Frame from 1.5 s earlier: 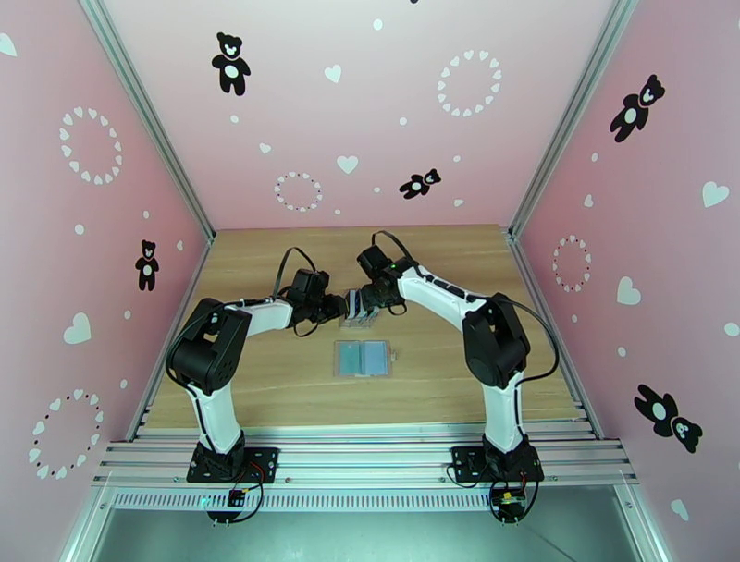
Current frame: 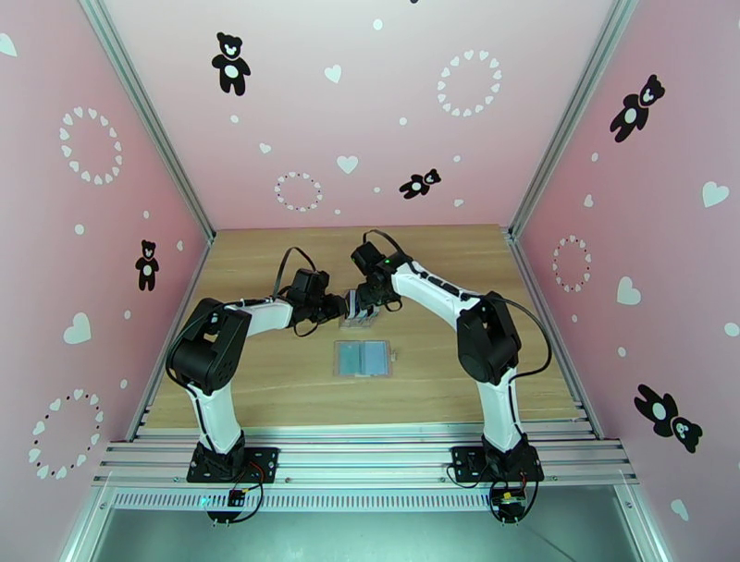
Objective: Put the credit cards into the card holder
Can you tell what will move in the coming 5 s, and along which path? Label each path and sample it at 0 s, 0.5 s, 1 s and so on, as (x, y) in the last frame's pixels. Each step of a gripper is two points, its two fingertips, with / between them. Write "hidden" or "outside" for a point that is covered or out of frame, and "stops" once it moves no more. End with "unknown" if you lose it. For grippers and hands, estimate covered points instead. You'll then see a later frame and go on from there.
black credit card: (356, 304) (356, 304) (356, 304) (356, 304) (356, 304) (356, 304) (357, 303) (360, 300) (369, 303) (371, 323) (366, 337)
left gripper: (347, 304)/(347, 312) (347, 304)/(347, 312) (347, 304)/(347, 312) (347, 304)/(347, 312) (347, 304)/(347, 312) (347, 304)/(347, 312) (347, 304)/(347, 312) (346, 303)/(346, 311) (343, 299)/(343, 307) (341, 306)/(341, 314) (340, 341)/(339, 349)
right gripper: (357, 299)/(361, 309) (358, 300)/(363, 310) (359, 300)/(365, 311) (359, 300)/(364, 311) (358, 300)/(361, 311) (355, 300)/(359, 312) (354, 300)/(358, 311) (360, 299)/(362, 309) (370, 303)/(372, 311) (376, 324)/(377, 331) (372, 340)/(373, 345)

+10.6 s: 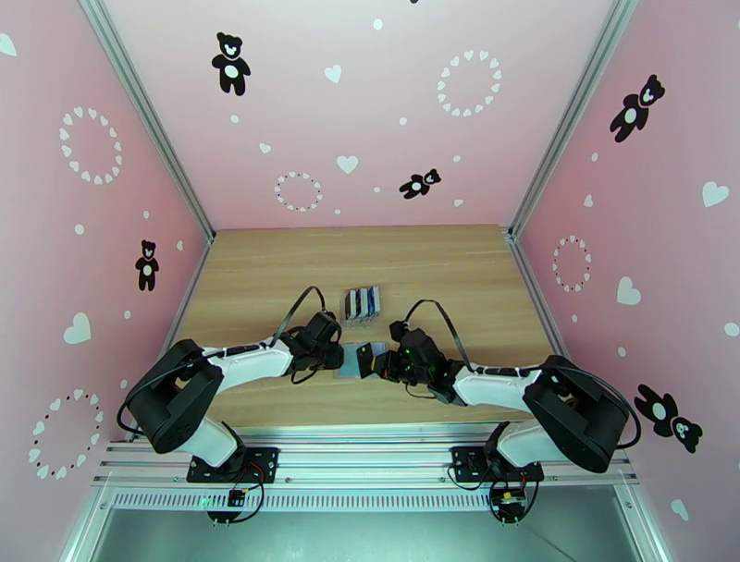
right gripper: (371, 363)/(372, 368) (370, 363)/(371, 368) (369, 361)/(370, 365) (367, 360)/(368, 364) (362, 361)/(363, 367) (356, 360)/(357, 367) (354, 360)/(356, 367) (356, 360)/(357, 368) (353, 360)/(354, 369) stops

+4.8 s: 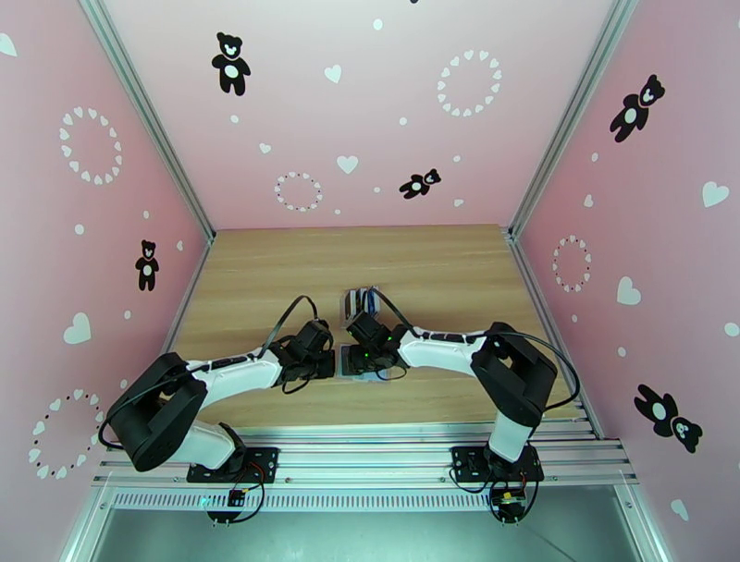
left gripper: (335, 363)/(334, 374) (335, 364)/(335, 374) (335, 364)/(335, 374) (336, 365)/(335, 374) (337, 365)/(336, 375) (338, 364)/(337, 374) (337, 359)/(336, 368) (338, 356)/(336, 365) (344, 365)/(343, 375) (348, 367)/(346, 377) (351, 367)/(350, 378)
right gripper: (349, 360)/(350, 369) (349, 358)/(350, 368) (350, 359)/(351, 368) (350, 360)/(351, 369) (349, 360)/(350, 369) (348, 359)/(349, 369) (350, 357)/(351, 367) (362, 348)/(364, 358) stops

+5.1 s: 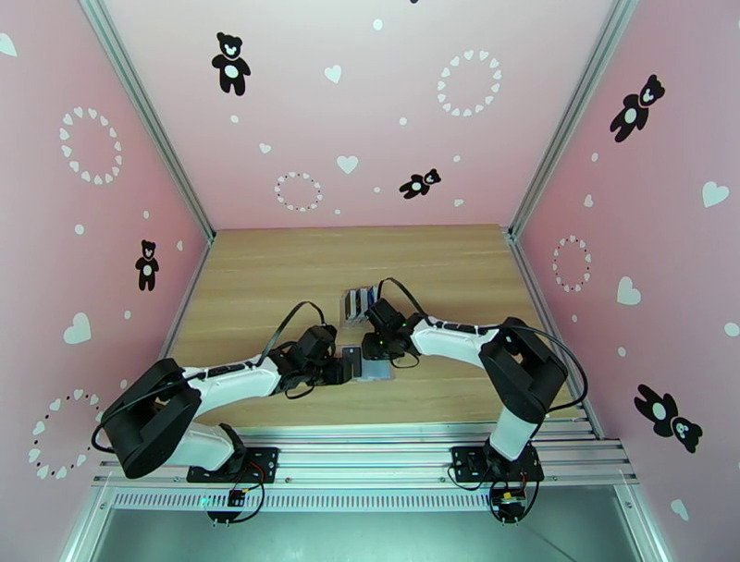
left gripper: (351, 368)/(350, 378) (356, 367)/(355, 377) (359, 366)/(359, 376) (359, 366)/(359, 376) (357, 367)/(357, 377) (358, 367)/(358, 377) (358, 367)/(358, 377) (361, 367)/(361, 377) (363, 367)/(363, 377) stops

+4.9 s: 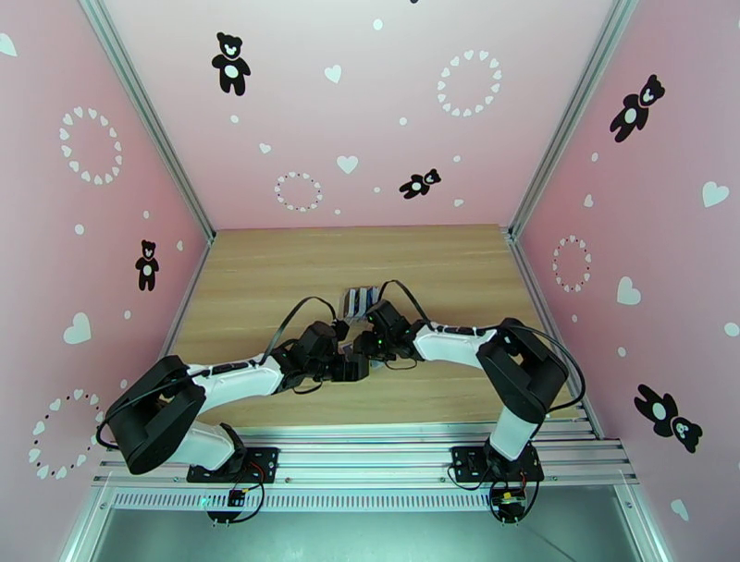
left gripper: (369, 364)/(368, 376) (360, 367)/(358, 377) (355, 364)/(354, 374) (354, 357)/(353, 367) (354, 351)/(353, 362) (354, 349)/(353, 359) (348, 345)/(347, 355) (340, 325)/(339, 335) (339, 296)/(339, 305) (343, 297)/(343, 305) (345, 300)/(345, 308)
right gripper: (354, 345)/(356, 354) (354, 346)/(356, 355) (365, 337)/(368, 346) (371, 326)/(374, 335) (373, 327)/(376, 336) (375, 338)/(377, 348) (375, 340)/(377, 349) (373, 323)/(375, 332) (371, 311)/(373, 320) (367, 303)/(369, 313) (360, 297)/(363, 306)

